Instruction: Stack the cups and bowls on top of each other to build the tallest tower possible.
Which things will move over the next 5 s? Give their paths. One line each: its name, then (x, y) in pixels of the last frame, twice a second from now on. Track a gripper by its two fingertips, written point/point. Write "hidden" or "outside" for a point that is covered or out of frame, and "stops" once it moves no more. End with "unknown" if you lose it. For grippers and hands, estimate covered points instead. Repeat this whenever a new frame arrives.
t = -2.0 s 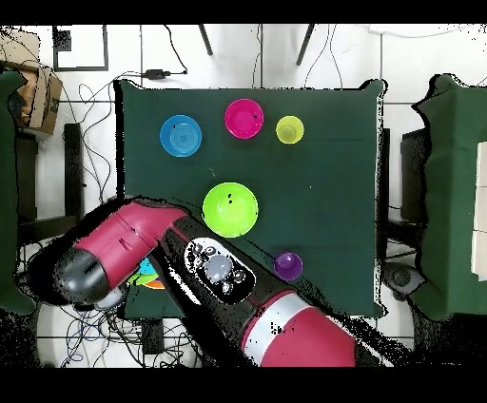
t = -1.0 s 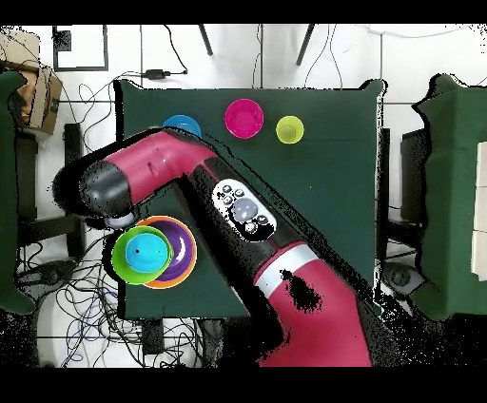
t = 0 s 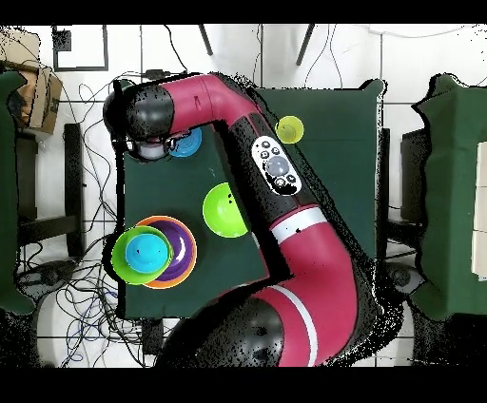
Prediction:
gripper: (143, 147)/(160, 146) (141, 132)/(158, 132) (147, 126)/(163, 126) (153, 120)/(169, 120) (158, 114)/(174, 115) (161, 113)/(177, 113) (162, 116)/(178, 116) (164, 119)/(179, 119) (163, 119)/(178, 120) (159, 129)/(174, 128) (155, 126)/(170, 126)

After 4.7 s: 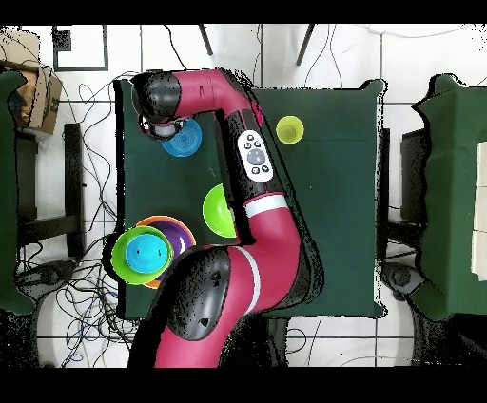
gripper: (157, 129)/(172, 128) (155, 126)/(169, 125) (154, 126)/(168, 124) (158, 124)/(158, 124) (155, 126)/(155, 126) (161, 126)/(161, 126) (161, 127)/(161, 127) (160, 123)/(160, 123) (171, 124)/(171, 124) (171, 124)/(187, 122) (171, 118)/(187, 116)

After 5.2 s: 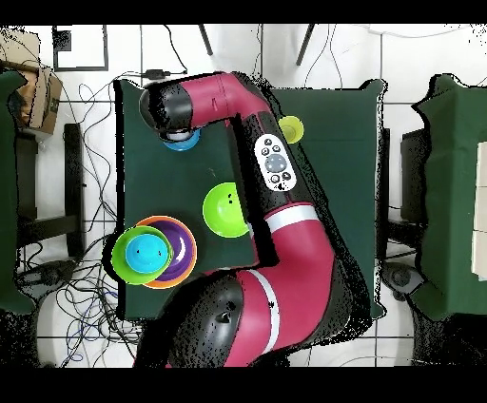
gripper: (173, 116)/(189, 114) (181, 125)/(196, 124) (181, 132)/(196, 131) (183, 138)/(197, 137) (182, 136)/(197, 134) (180, 131)/(195, 128) (178, 135)/(193, 132) (180, 136)/(195, 133) (190, 135)/(205, 132) stops

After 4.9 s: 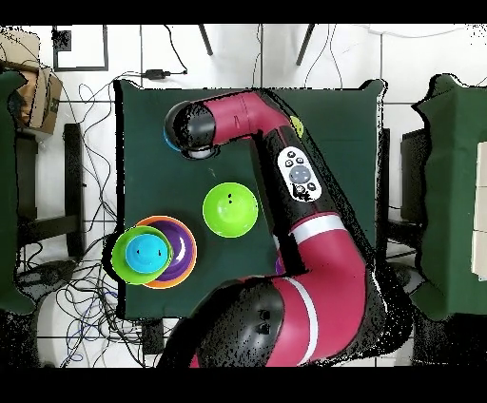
translucent blue bowl: (184, 131) (184, 131) (180, 130) (176, 134) (167, 144) (153, 161) (182, 185) (223, 222) (267, 261) (282, 283) (256, 289)
gripper: (192, 136)/(207, 133) (190, 141)/(204, 140) (193, 138)/(202, 137) (194, 130)/(194, 130) (188, 137)/(188, 137) (179, 151)/(179, 151) (209, 177)/(209, 177) (250, 215)/(250, 215) (292, 260)/(292, 260) (315, 287)/(315, 287) (282, 285)/(282, 285)

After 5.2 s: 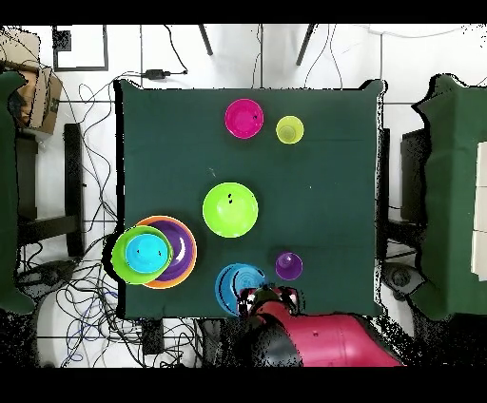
translucent blue bowl: (243, 290) (230, 302) (212, 308) (195, 286) (175, 265) (147, 247) (139, 241) (148, 238) (162, 235) stops
green bowl: (142, 255) (142, 255) (142, 255) (142, 255) (142, 255) (142, 255) hidden (145, 247) (148, 243) stops
small turquoise bowl: (147, 253) (147, 253) (147, 253) (147, 253) (147, 253) (147, 253) hidden hidden (153, 240) stops
gripper: (269, 285)/(269, 285) (259, 295)/(259, 295) (238, 301)/(238, 301) (219, 284)/(219, 284) (203, 257)/(203, 257) (176, 240)/(176, 240) (163, 235)/(163, 235) (170, 235)/(173, 235) (170, 236)/(185, 236) (167, 241)/(182, 242) (170, 240)/(185, 241)

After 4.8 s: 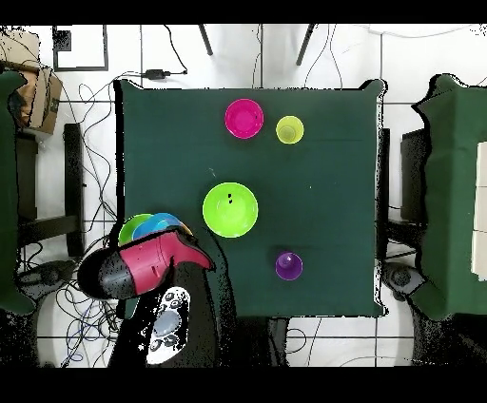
gripper: (167, 241)/(183, 242) (184, 230)/(199, 233) (196, 213)/(211, 216) (191, 200)/(206, 203) (188, 197)/(203, 200) (187, 199)/(201, 201) (187, 199)/(202, 201) (189, 196)/(203, 199) (195, 190)/(209, 193) (203, 190)/(217, 193) (207, 188)/(222, 190)

